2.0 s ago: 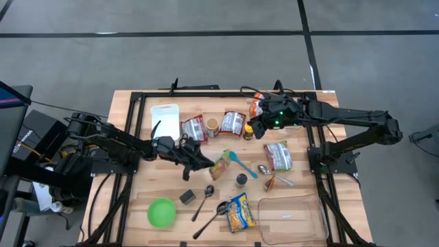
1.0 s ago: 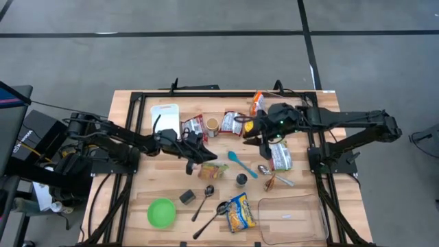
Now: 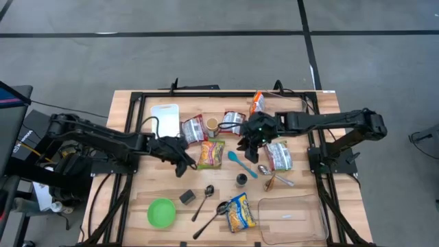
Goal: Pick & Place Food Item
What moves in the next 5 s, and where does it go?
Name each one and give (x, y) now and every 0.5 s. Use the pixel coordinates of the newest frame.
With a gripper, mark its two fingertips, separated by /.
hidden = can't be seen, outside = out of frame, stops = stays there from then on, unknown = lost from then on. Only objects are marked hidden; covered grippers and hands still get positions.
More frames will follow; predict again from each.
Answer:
robot's left gripper: (195, 164)/(195, 164) (194, 165)/(195, 167) (196, 160)/(198, 168) (200, 161)/(202, 169) (200, 163)/(201, 167) (203, 165)/(203, 165) (206, 162)/(206, 162) (205, 152)/(205, 152) (206, 153)/(206, 153) (206, 155)/(206, 155) (210, 155)/(210, 155)
robot's right gripper: (237, 149)/(238, 145) (237, 149)/(238, 145) (237, 149)/(238, 145) (237, 149)/(237, 145) (237, 149)/(238, 145) (237, 149)/(238, 145) (237, 149)/(237, 145) (231, 146)/(232, 143) (230, 147)/(230, 144) (229, 153)/(228, 144) (229, 156)/(228, 144)

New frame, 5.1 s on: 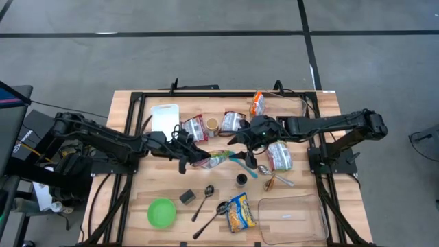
green and pink snack bag: (213, 159) (215, 160) (217, 160) (216, 160) (217, 159) (224, 156) (232, 149) (244, 127) (262, 110) (279, 102) (276, 106)
robot's left gripper: (212, 156)/(212, 156) (217, 156)/(217, 156) (217, 156)/(217, 156) (217, 155)/(217, 156) (217, 157)/(217, 159) (215, 147)/(214, 151) (212, 135)/(211, 138) stops
robot's right gripper: (229, 157)/(228, 145) (234, 162)/(232, 150) (234, 161)/(232, 151) (233, 157)/(233, 155) (233, 156)/(233, 156) (236, 157)/(236, 157) (241, 146)/(241, 146) (256, 116)/(256, 116) (272, 98)/(272, 98) (286, 95)/(286, 95) (279, 99)/(279, 99)

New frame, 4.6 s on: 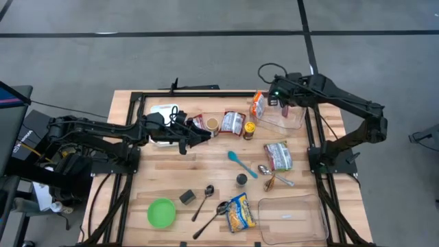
green and pink snack bag: (282, 104) (273, 106) (265, 109) (264, 111) (263, 113) (271, 117) (273, 117) (273, 117) hidden (274, 116) (274, 116)
robot's left gripper: (211, 134)/(211, 137) (211, 134)/(211, 137) (211, 134)/(211, 137) (211, 134)/(211, 137) (211, 134)/(211, 137) (211, 134)/(211, 137) (211, 136)/(211, 139) (209, 141)/(209, 145) (202, 158)/(202, 162) (196, 175)/(196, 179) (194, 187)/(194, 190)
robot's right gripper: (286, 96)/(286, 96) (278, 98)/(278, 98) (269, 99)/(269, 99) (265, 103)/(265, 103) (263, 106)/(263, 106) (261, 106)/(265, 107) (257, 102)/(261, 102) (253, 102)/(257, 100) (251, 118)/(255, 115) (248, 133)/(251, 130) (243, 160)/(245, 156)

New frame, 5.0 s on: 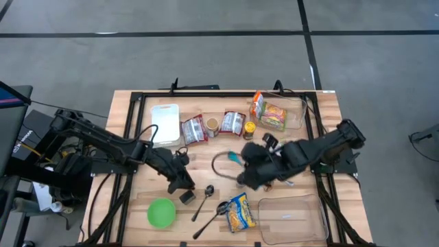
robot's left gripper: (194, 186)/(194, 190) (199, 182)/(199, 185) stops
robot's right gripper: (243, 158)/(246, 154) (245, 174)/(248, 170) (259, 169)/(262, 168) (265, 176)/(269, 176) (270, 180)/(273, 181) (272, 180)/(275, 180) (272, 176)/(276, 178) (268, 176)/(276, 179) (268, 177)/(275, 180) (271, 178)/(275, 180) (273, 179)/(273, 179)

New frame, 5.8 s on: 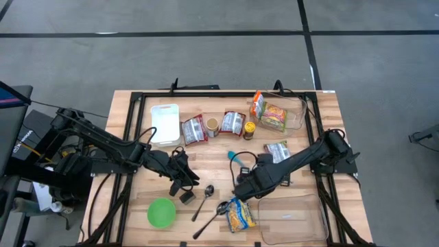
robot's right gripper: (263, 173)/(263, 173) (252, 171)/(252, 171) (247, 175)/(247, 175) (256, 197)/(256, 197) (271, 215)/(271, 215) (276, 215)/(276, 215) (273, 216)/(273, 216) (272, 217)/(272, 217) (270, 219)/(274, 218) (273, 220)/(276, 219) (263, 214)/(266, 212)

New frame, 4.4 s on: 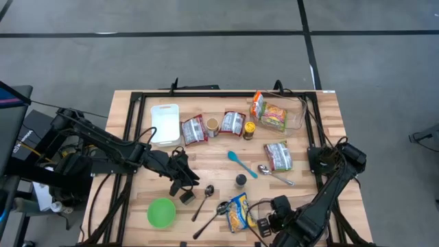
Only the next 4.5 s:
robot's left gripper: (199, 180)/(199, 184) (200, 179)/(199, 183) (200, 179)/(199, 183) (189, 199)/(188, 203) (175, 212)/(174, 216) (175, 211)/(174, 216) (178, 207)/(177, 212) (181, 203)/(180, 208) stops
robot's right gripper: (272, 220)/(276, 219) (268, 216)/(272, 214) (244, 199)/(247, 197) (236, 182)/(239, 180) (233, 168)/(236, 167) (219, 160)/(222, 159) (215, 161)/(218, 159) (232, 154)/(235, 153) (241, 168)/(246, 166) (236, 170)/(247, 167)

